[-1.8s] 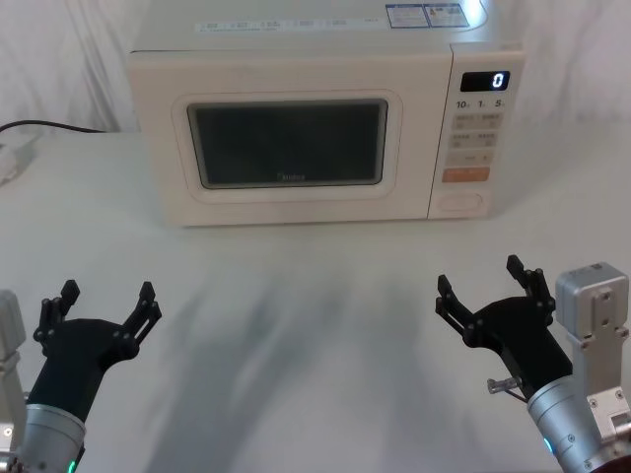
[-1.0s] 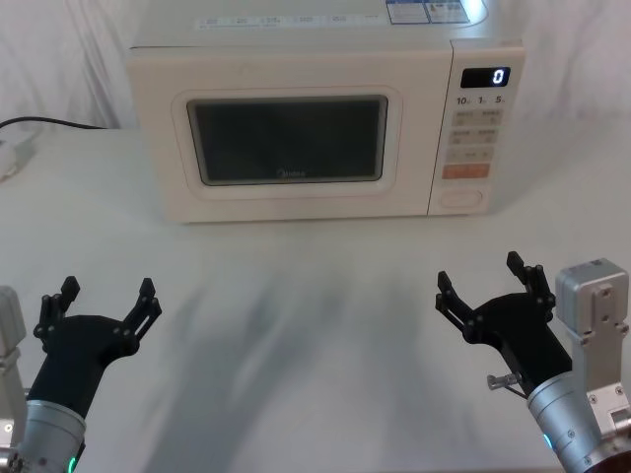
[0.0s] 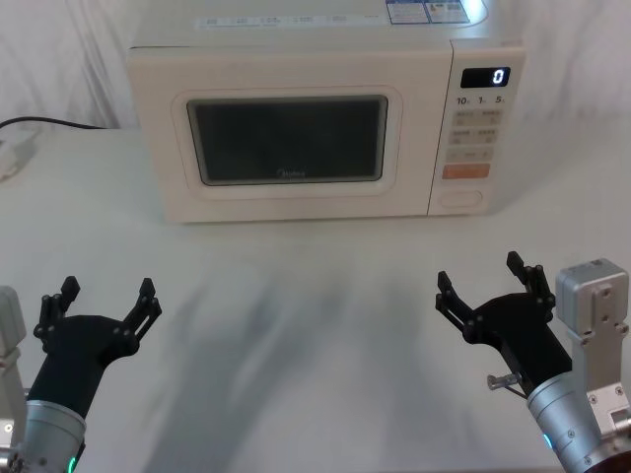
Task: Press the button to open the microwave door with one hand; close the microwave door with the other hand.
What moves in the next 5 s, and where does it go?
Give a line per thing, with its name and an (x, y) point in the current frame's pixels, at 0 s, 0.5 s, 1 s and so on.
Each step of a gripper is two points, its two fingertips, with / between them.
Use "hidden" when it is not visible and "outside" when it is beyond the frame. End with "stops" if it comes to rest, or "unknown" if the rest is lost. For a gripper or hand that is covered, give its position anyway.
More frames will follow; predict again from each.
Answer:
robot's right gripper: (443, 275)/(509, 258) (442, 275)/(509, 258) (442, 275)/(509, 258) (443, 275)/(509, 258) (451, 271)/(499, 259) (467, 269)/(485, 265) (477, 270)/(479, 270) (481, 252)/(483, 252) (473, 224)/(475, 223) (467, 211)/(468, 211) (467, 208)/(469, 207)

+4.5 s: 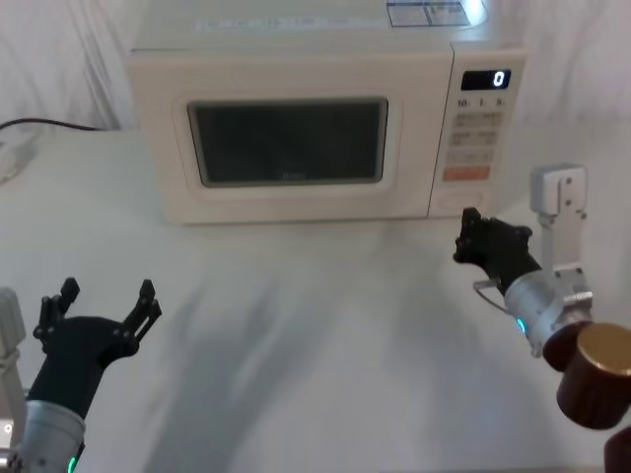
cream microwave door with window: (294, 138) (294, 138) (294, 138) (294, 138) (294, 138) (294, 141) (285, 164) (243, 208) (219, 229) stops
robot's right gripper: (467, 211)/(468, 211) (467, 208)/(469, 207) (465, 204)/(466, 204) (467, 199)/(468, 199) (467, 196)/(469, 195) (466, 191)/(468, 191) (463, 186)/(465, 186) (462, 193)/(464, 193) (465, 216)/(467, 216) (483, 234)/(485, 234) (508, 244)/(510, 244)

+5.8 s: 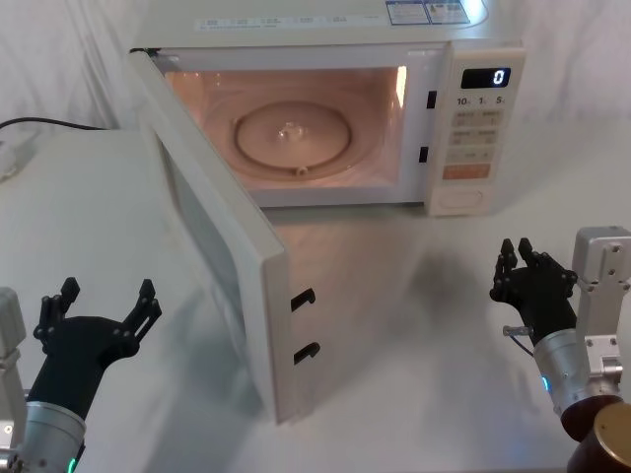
cream microwave door with window: (215, 232) (215, 232) (215, 232) (215, 232) (215, 232) (215, 232) (220, 229) (243, 214) (266, 200) (277, 184) (287, 168)
robot's left gripper: (80, 289)/(150, 290) (84, 288)/(147, 290) (100, 289)/(131, 289) (112, 293)/(115, 293) (121, 277)/(124, 277) (142, 218)/(144, 219) (184, 179)/(186, 179) (227, 172)/(229, 173) (257, 167)/(258, 168) (299, 156)/(301, 156) (315, 132)/(317, 133)
robot's right gripper: (509, 243)/(520, 242) (492, 241)/(533, 240) (482, 242)/(544, 241) stops

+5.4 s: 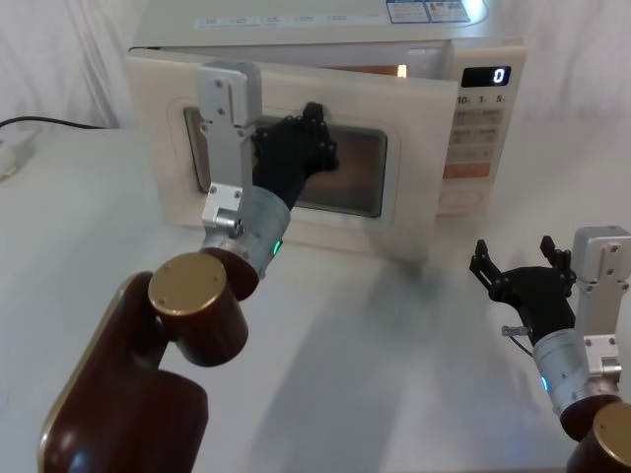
cream microwave door with window: (294, 156) (295, 147) (295, 142) (295, 139) stops
robot's left gripper: (318, 114)/(320, 114) (312, 102)/(314, 103) (313, 94)/(315, 94) (311, 95)/(313, 95) (313, 95)/(315, 95) (317, 87)/(319, 87) (319, 86)/(320, 86) (312, 103)/(314, 104) (263, 145)/(265, 145) (220, 202)/(222, 202) (190, 252)/(191, 252)

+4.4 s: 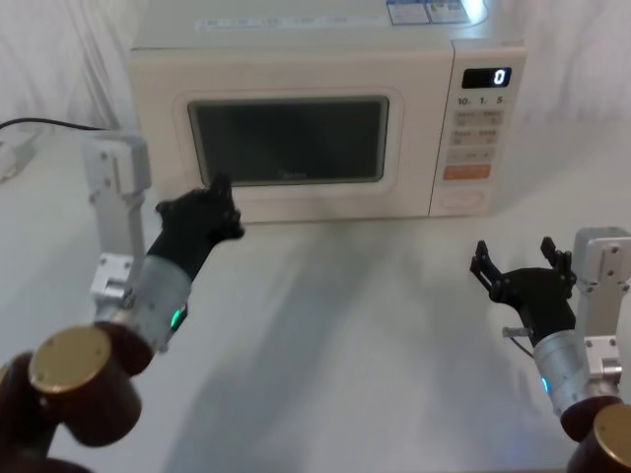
robot's left gripper: (226, 188)/(228, 188) (194, 247)/(196, 247) (174, 260)/(176, 260) (176, 260)/(178, 260) (177, 260)/(179, 260) (177, 260)/(179, 260) (175, 259)/(182, 259) (164, 256)/(196, 257) (150, 256)/(210, 258) stops

